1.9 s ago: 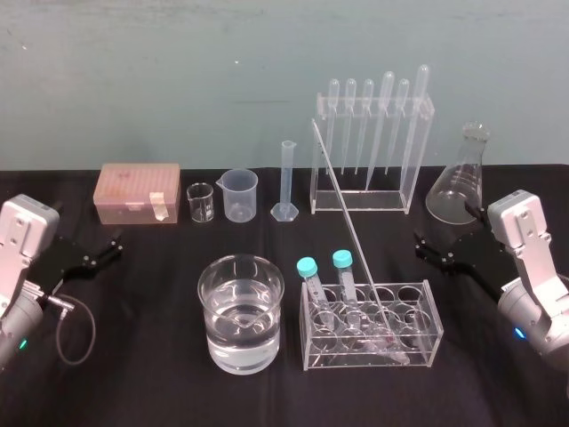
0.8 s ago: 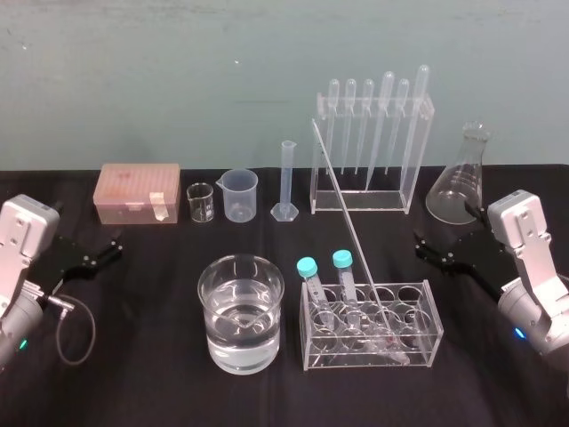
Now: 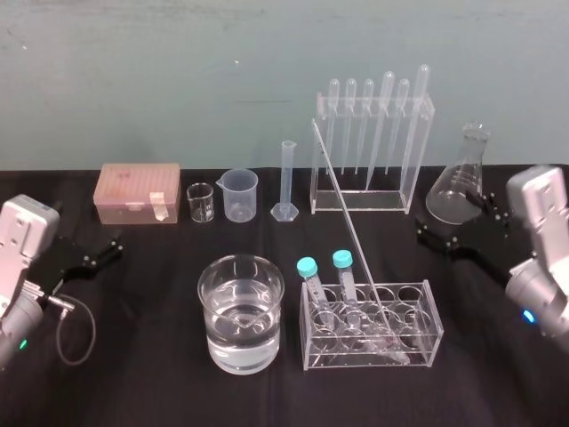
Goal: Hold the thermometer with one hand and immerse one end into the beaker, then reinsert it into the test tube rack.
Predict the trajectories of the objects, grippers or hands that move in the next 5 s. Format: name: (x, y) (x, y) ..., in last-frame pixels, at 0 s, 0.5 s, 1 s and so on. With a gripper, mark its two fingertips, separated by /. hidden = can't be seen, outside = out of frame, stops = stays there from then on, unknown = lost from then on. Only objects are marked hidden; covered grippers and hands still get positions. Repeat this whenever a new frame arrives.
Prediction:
glass thermometer with red bulb: (352, 231) (352, 231) (352, 231) (352, 231) (352, 231) (352, 231) (354, 230) (372, 197) (397, 191) (402, 166) (408, 65)
robot's right gripper: (409, 212)/(457, 189) (368, 182)/(406, 164) (310, 182)/(346, 159) (291, 182)/(328, 158) (296, 179)/(325, 160) (307, 173)/(318, 166) (313, 171)/(316, 169) (342, 132)/(345, 130) (385, 132)/(388, 131) (386, 110)/(389, 109) outside

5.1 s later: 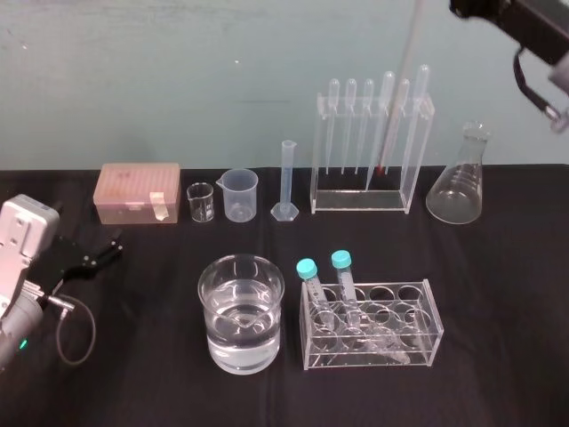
glass thermometer with red bulb: (409, 42) (307, 78) (236, 147) (224, 194) (223, 220) (227, 234) stops
robot's right gripper: outside outside (187, 82)/(189, 79) (187, 139)/(189, 136) (189, 171)/(191, 167) (194, 179)/(195, 175) stops

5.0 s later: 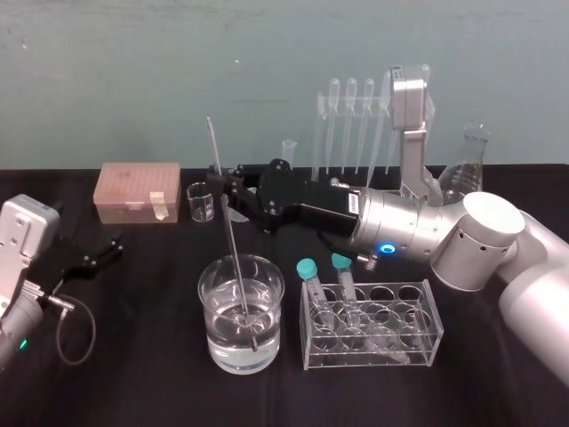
glass thermometer with red bulb: (231, 234) (229, 236) (229, 236) (229, 236) (228, 234) (227, 224) (226, 214) (264, 81) (357, 68) (389, 129) (392, 170)
robot's right gripper: (197, 179)/(199, 176) (196, 181)/(197, 178) (196, 181)/(197, 178) (195, 183)/(196, 179) (193, 182)/(194, 179) (192, 183)/(193, 180) (193, 160)/(195, 157) outside outside (377, 82)/(379, 80) (375, 110)/(378, 108)

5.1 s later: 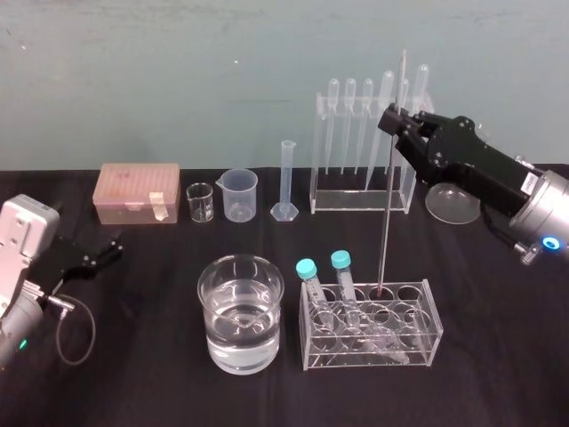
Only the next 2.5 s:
glass thermometer with red bulb: (391, 174) (385, 197) (377, 221) (378, 222) (368, 225) (356, 229)
robot's right gripper: (375, 114)/(377, 111) (369, 137)/(371, 135) (358, 165)/(361, 162) (358, 166)/(360, 164) (349, 169)/(362, 157) (341, 175)/(368, 151)

